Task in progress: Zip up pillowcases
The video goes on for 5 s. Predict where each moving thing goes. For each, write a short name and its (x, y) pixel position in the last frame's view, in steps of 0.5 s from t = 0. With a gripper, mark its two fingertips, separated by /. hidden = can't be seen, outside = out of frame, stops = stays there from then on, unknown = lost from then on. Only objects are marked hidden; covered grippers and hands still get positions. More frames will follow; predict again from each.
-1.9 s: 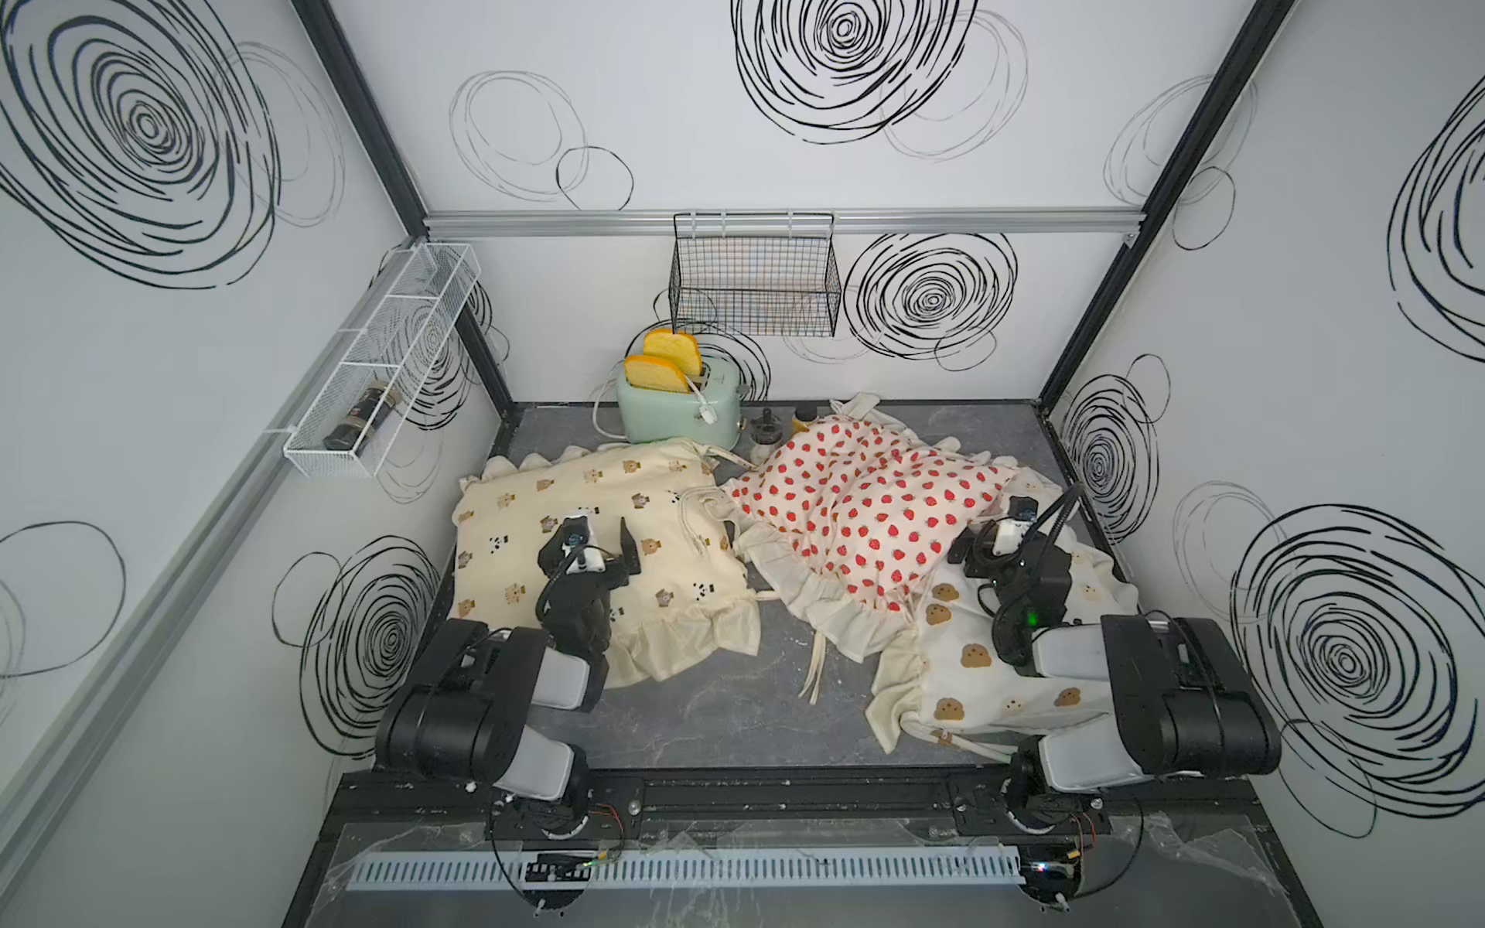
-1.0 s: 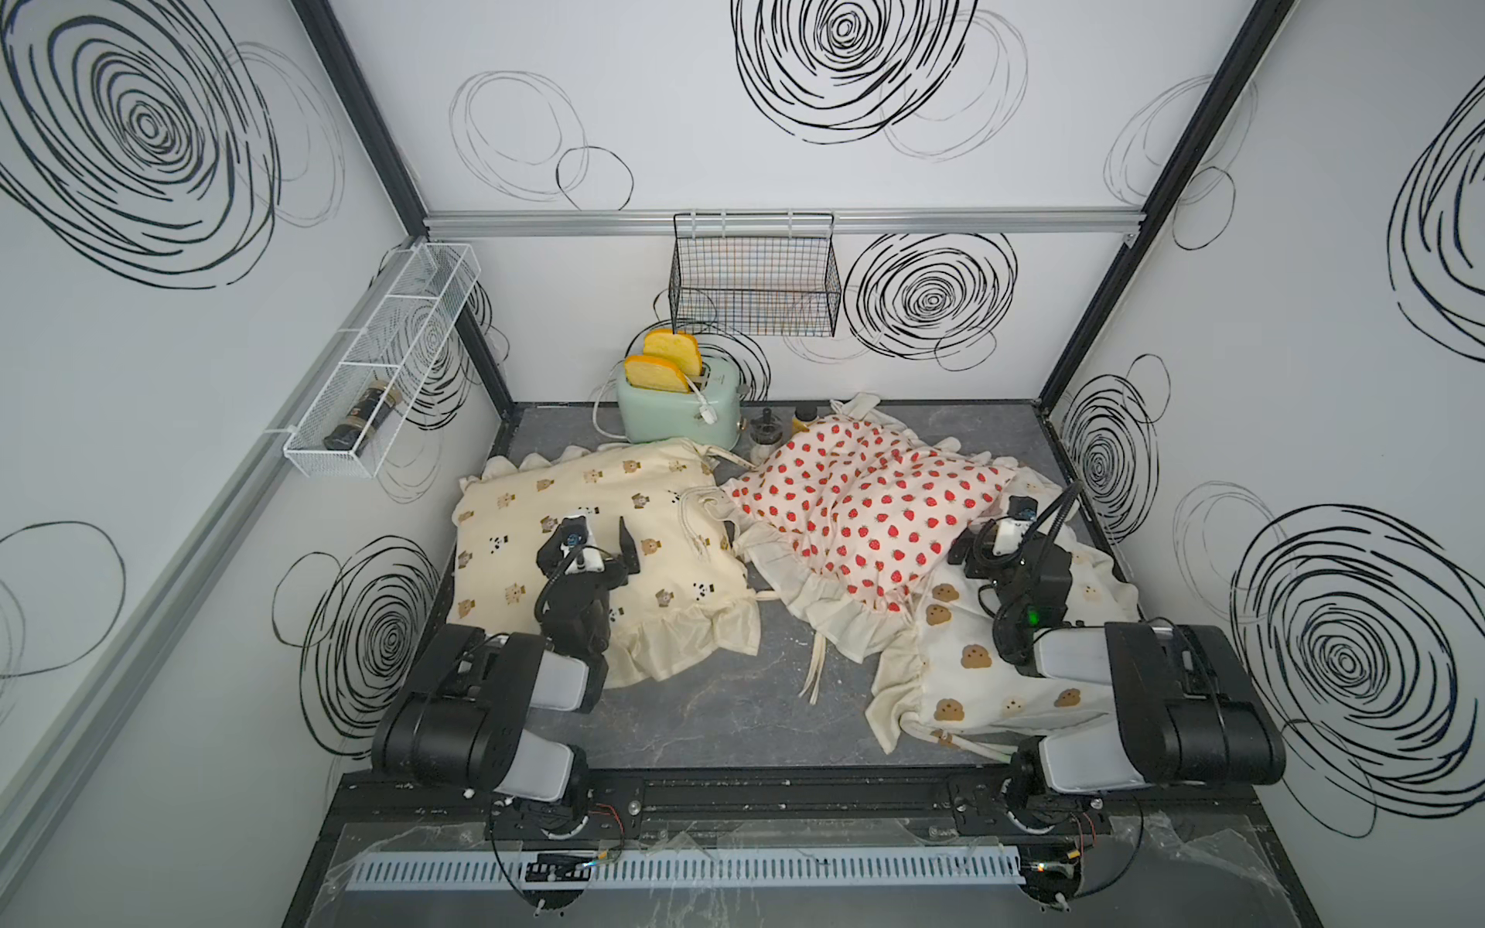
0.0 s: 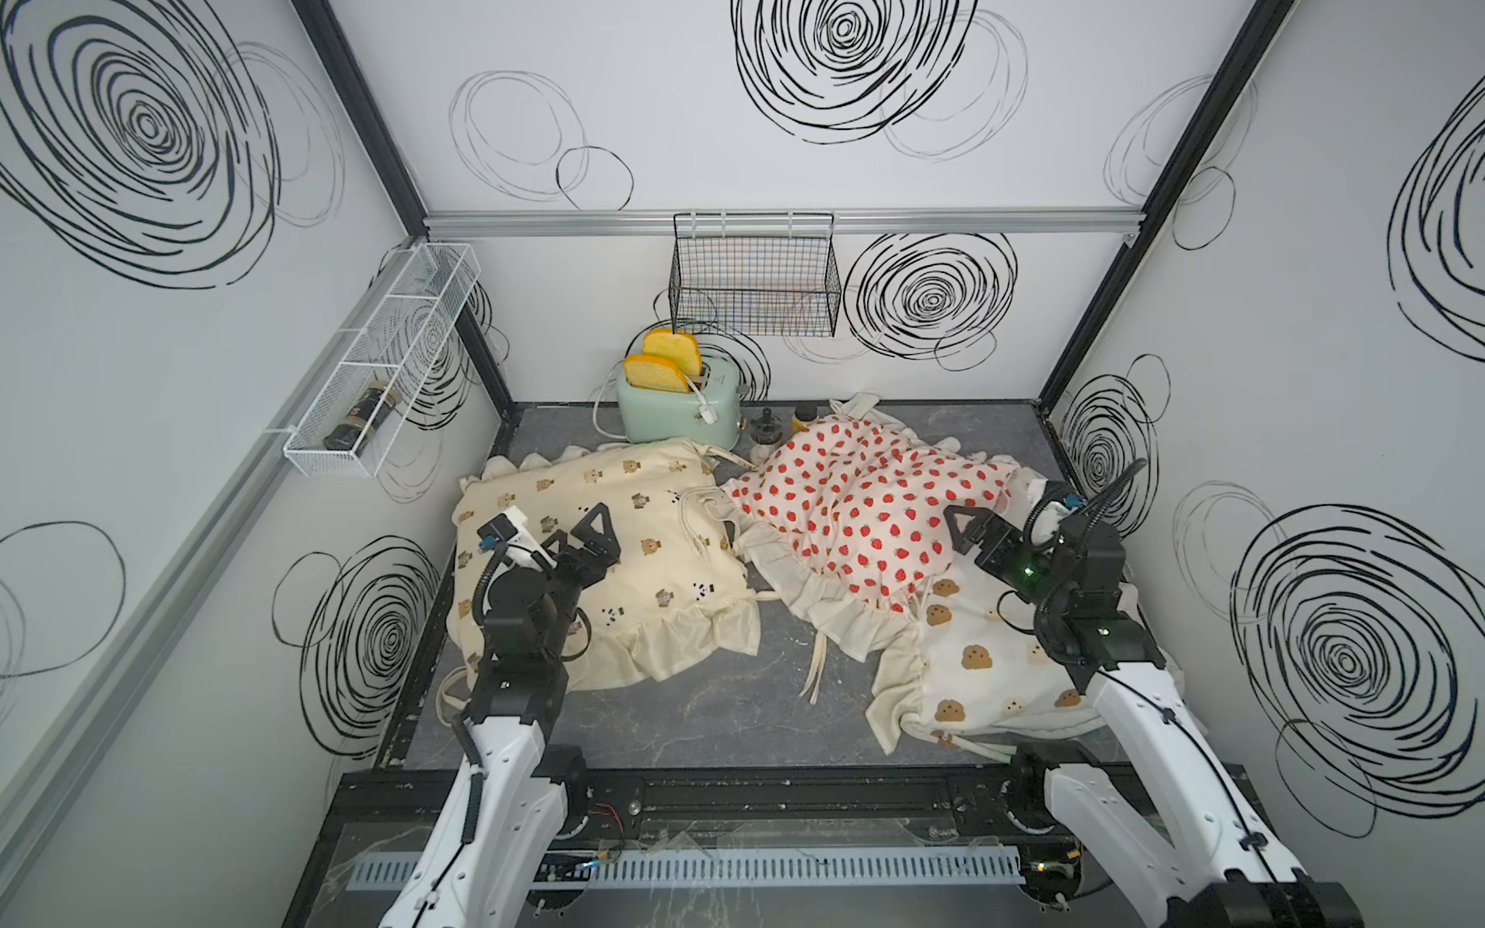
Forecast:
cream animal-print pillow: (594, 564) (594, 564) (593, 564) (590, 564) (620, 559) (671, 551) (711, 546) (705, 549) (697, 545) (701, 543) (712, 552)
left gripper: (561, 531)/(603, 506) (594, 557)/(627, 538) (592, 568)/(624, 552) (588, 561)/(622, 544) (600, 566)/(632, 553) (625, 580)/(656, 575) (656, 602)/(686, 604) (710, 648)/(736, 655) (738, 653)/(763, 659) (705, 624)/(740, 626) (666, 606)/(696, 606)
right gripper: (954, 545)/(947, 508) (756, 610)/(773, 592) (709, 600)/(735, 572) (696, 587)/(710, 569) (728, 554)/(736, 541) (781, 510)/(782, 498) (818, 477)/(814, 464) (786, 478)/(781, 462) (756, 466)/(749, 450) (812, 499)/(794, 471) (810, 589)/(789, 564)

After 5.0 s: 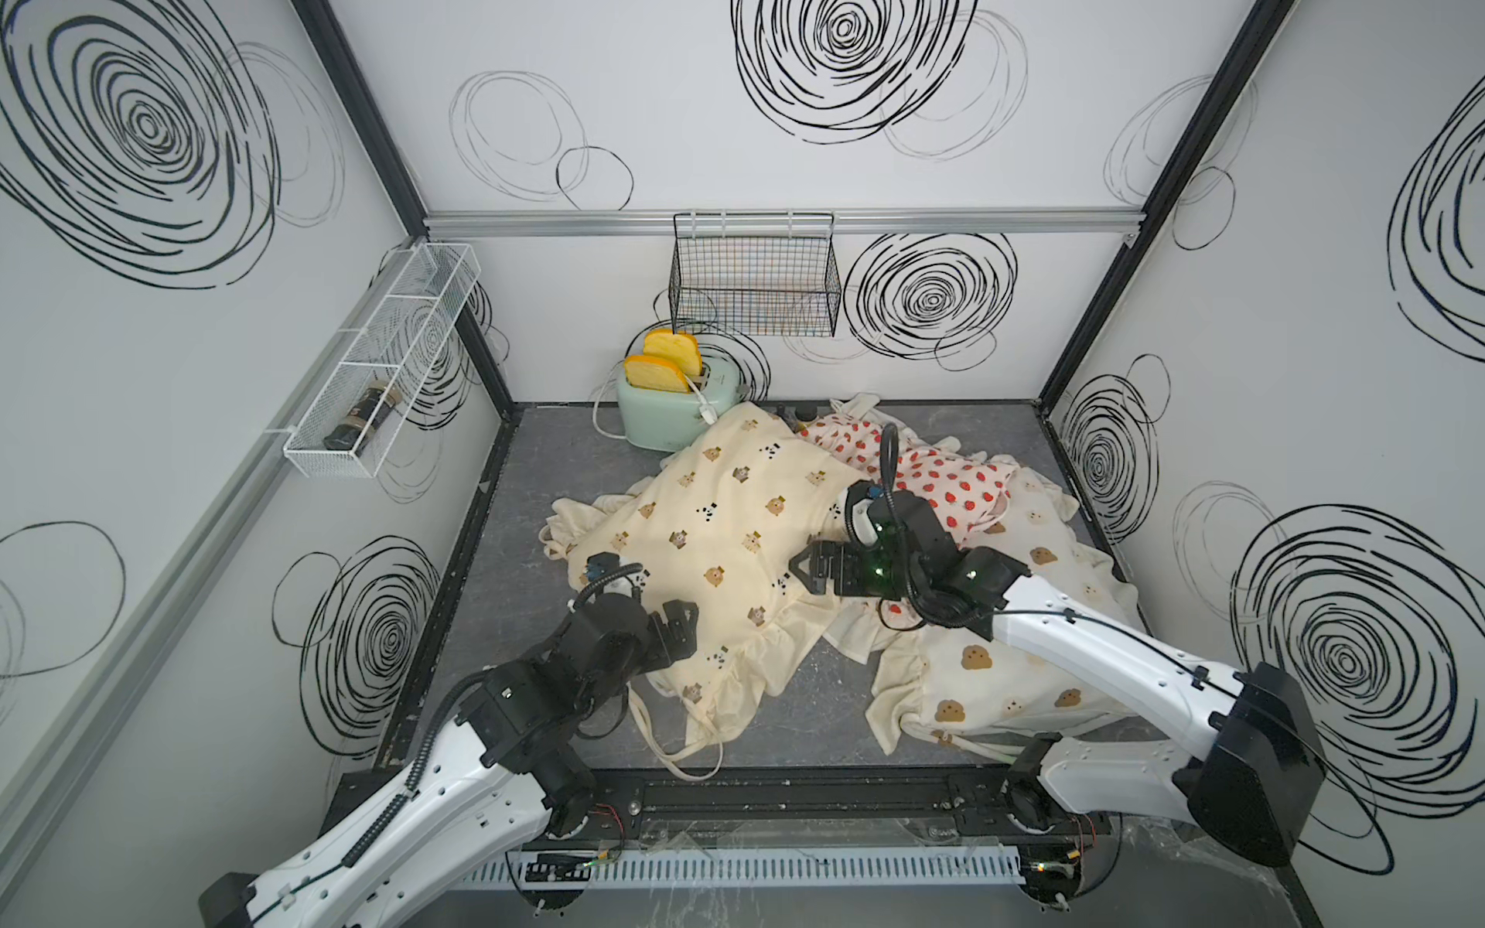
cream animal-print pillow: (712, 552) (712, 552) (712, 555) (701, 549) (676, 550) (655, 580) (653, 589) (677, 566) (692, 558) (700, 560) (705, 561)
left gripper: (666, 606)/(696, 606) (603, 496)/(627, 510) (621, 510)/(644, 523) (625, 535)/(648, 548) (604, 555)/(627, 564) (576, 540)/(601, 542) (573, 538)/(600, 536) (608, 555)/(639, 552) (621, 566)/(654, 562) (618, 573)/(653, 568) (620, 578)/(654, 572)
right gripper: (810, 589)/(789, 564) (775, 610)/(759, 589) (758, 591)/(744, 573) (731, 566)/(722, 551) (698, 546)/(691, 533) (674, 548)/(667, 536) (674, 546)/(667, 535) (713, 537)/(704, 526) (733, 586)/(728, 570) (740, 674)/(741, 650) (748, 721)/(753, 694)

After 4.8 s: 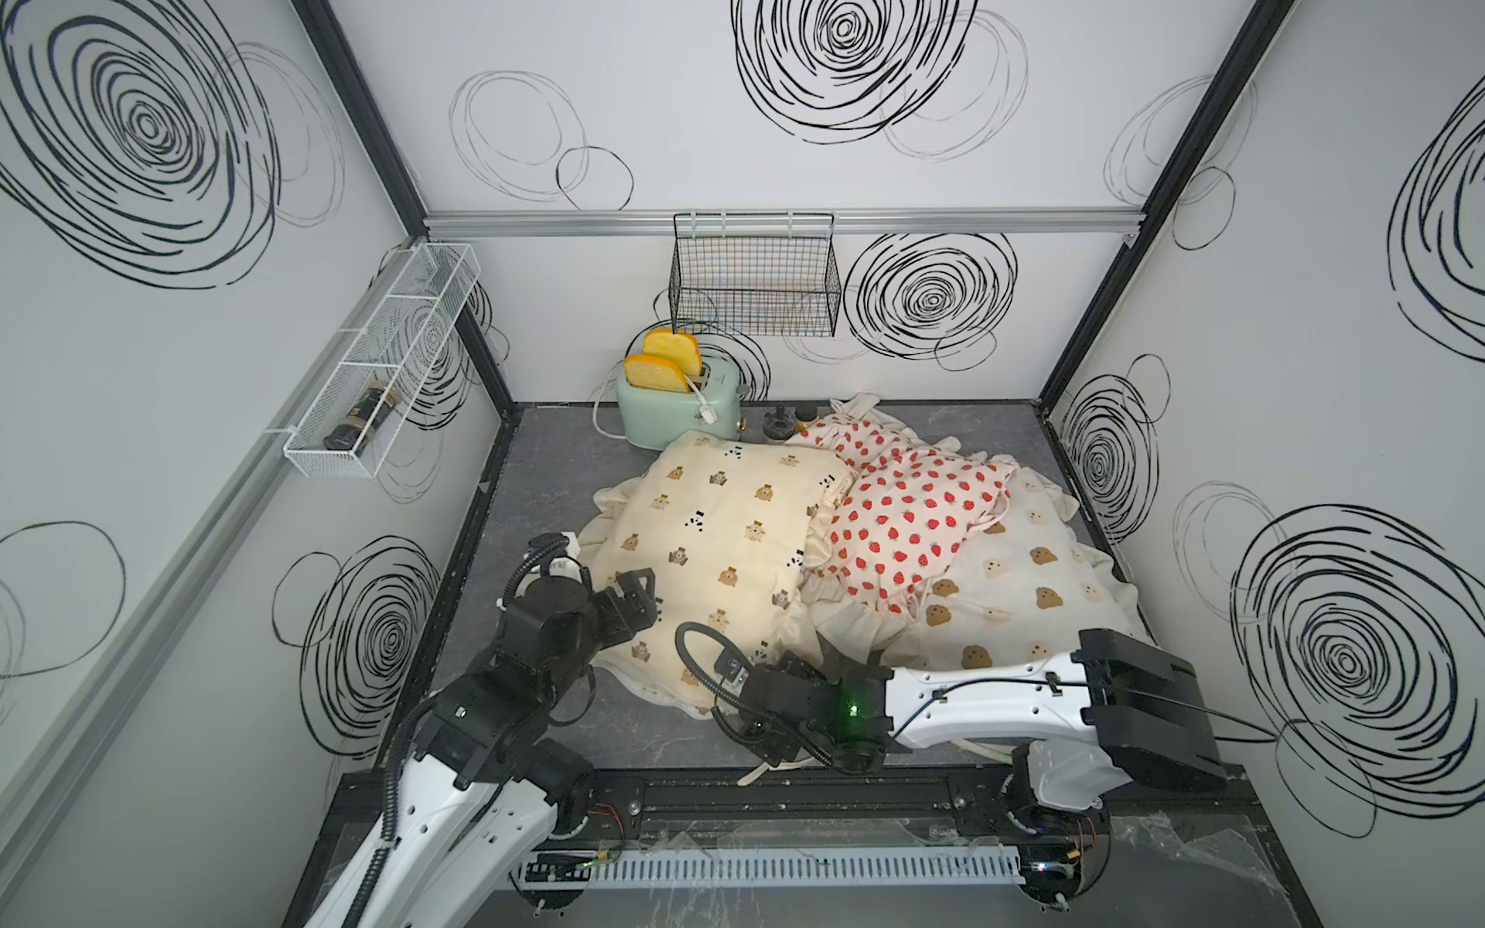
left gripper: (617, 578)/(652, 571) (624, 579)/(657, 574) (647, 595)/(678, 590) (680, 619)/(709, 614) (711, 642)/(733, 640) (739, 664)/(753, 667) (738, 660)/(755, 665) (731, 651)/(752, 656) (727, 645)/(748, 650) (722, 644)/(740, 647) (712, 644)/(726, 645)
right gripper: (745, 726)/(749, 698) (753, 713)/(759, 687) (763, 688)/(769, 666) (773, 656)/(778, 639) (773, 643)/(778, 630) (767, 645)/(772, 633) (763, 644)/(768, 633) (760, 643)/(765, 633) (759, 643)/(763, 633) (759, 641)/(763, 632) (770, 629)/(775, 620)

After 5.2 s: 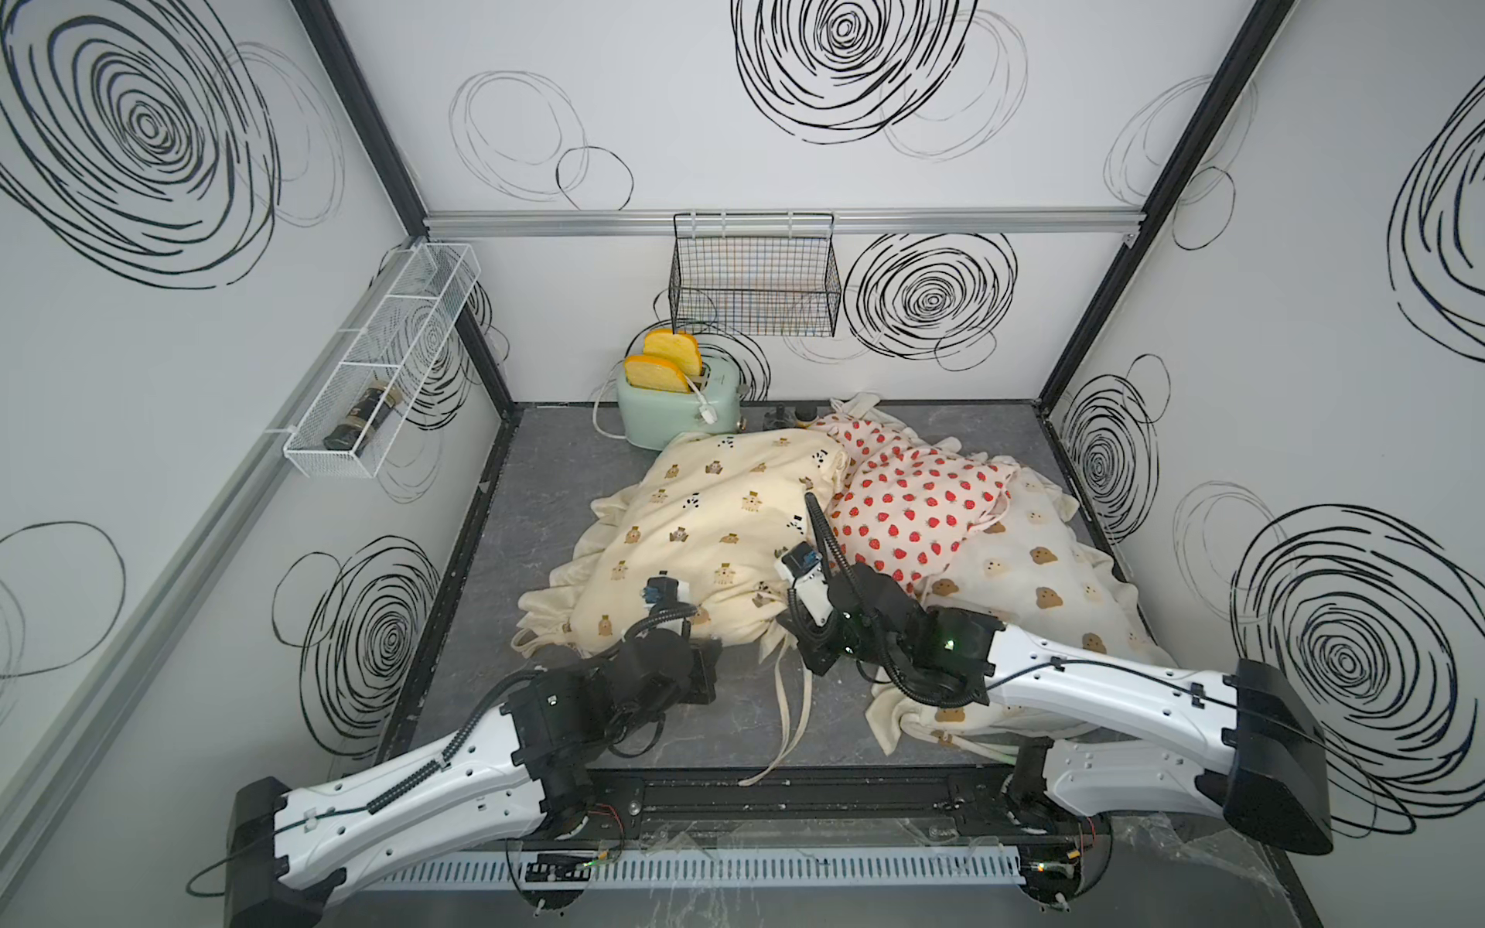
cream animal-print pillow: (698, 541) (715, 524) (725, 516) (733, 510) (726, 503) (719, 532) (732, 549) (736, 552) (733, 552) (671, 561) (570, 577)
red strawberry-print pillow: (889, 520) (889, 520) (889, 520) (889, 520) (889, 520) (889, 520) (889, 520) (889, 520) (889, 520) (872, 517) (857, 517)
left gripper: (708, 643)/(719, 643) (680, 617)/(689, 617) (655, 606)/(664, 607) (624, 596)/(634, 601) (589, 578)/(601, 587) (607, 551)/(638, 552) (742, 536)/(762, 540) (833, 522)/(845, 531) (856, 529)/(868, 538) (747, 534)/(759, 543) (648, 505)/(660, 510)
right gripper: (777, 622)/(782, 612) (810, 587)/(814, 578) (835, 557)/(839, 550) (854, 531)/(858, 524) (849, 531)/(854, 524) (818, 566)/(827, 553) (862, 601)/(844, 568) (893, 600)/(868, 561) stops

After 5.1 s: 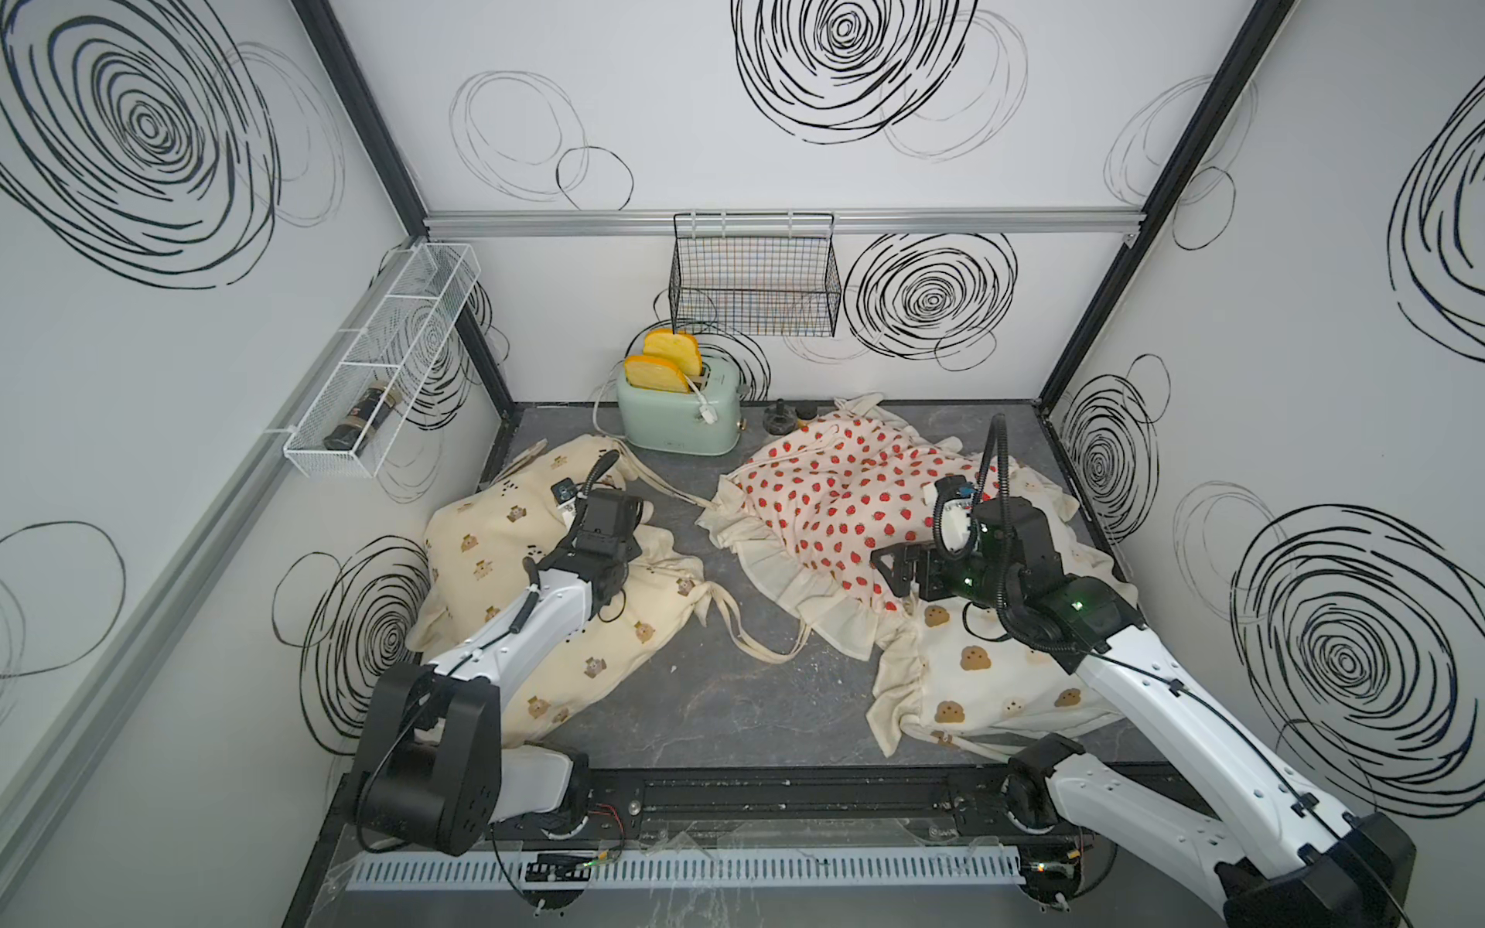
red strawberry-print pillow: (854, 517) (854, 517) (854, 517) (856, 517) (858, 516) (858, 513) (860, 509) (853, 497) (840, 487) (828, 500) (826, 520)
left gripper: (629, 499)/(640, 503) (606, 457)/(620, 462) (603, 448)/(629, 471) (720, 499)/(741, 517) (836, 594)/(852, 600) (891, 622)/(900, 631) (887, 610)/(896, 618) (853, 574)/(862, 581) (774, 548)/(782, 554) (729, 563)/(736, 570) (725, 591)/(734, 596)
right gripper: (896, 594)/(870, 552) (903, 585)/(877, 545) (912, 575)/(891, 538) (974, 530)/(957, 496) (1012, 501)/(999, 472) (1007, 485)/(995, 464) (1001, 479)/(990, 458) (983, 467)/(979, 453) (994, 453)/(992, 443) (994, 470)/(986, 452) (989, 526)/(975, 499)

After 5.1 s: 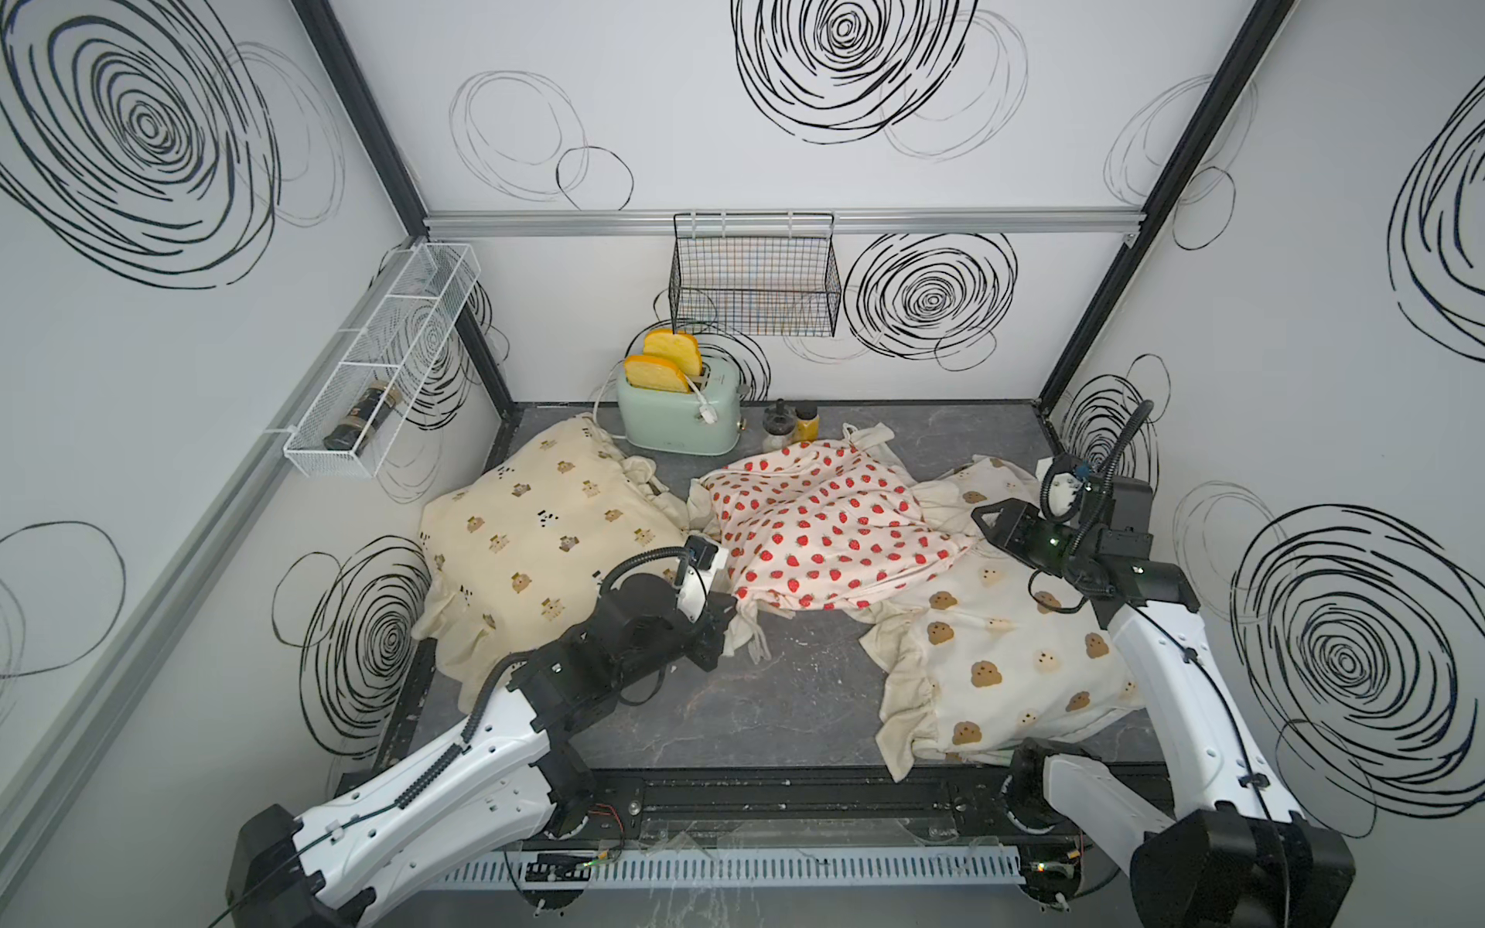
left gripper: (726, 596)/(736, 601) (732, 598)/(741, 603) (739, 595)/(748, 601) (742, 594)/(751, 601) (742, 594)/(752, 601) (744, 595)/(753, 602) (762, 617)/(771, 623) (789, 632)/(798, 638) (790, 625)/(800, 632) (757, 606)/(766, 613) (740, 596)/(749, 603)
right gripper: (988, 538)/(972, 510) (957, 550)/(937, 512) (864, 643)/(838, 607) (831, 650)/(810, 620) (823, 620)/(810, 598) (821, 594)/(815, 579) (817, 586)/(814, 573) stops

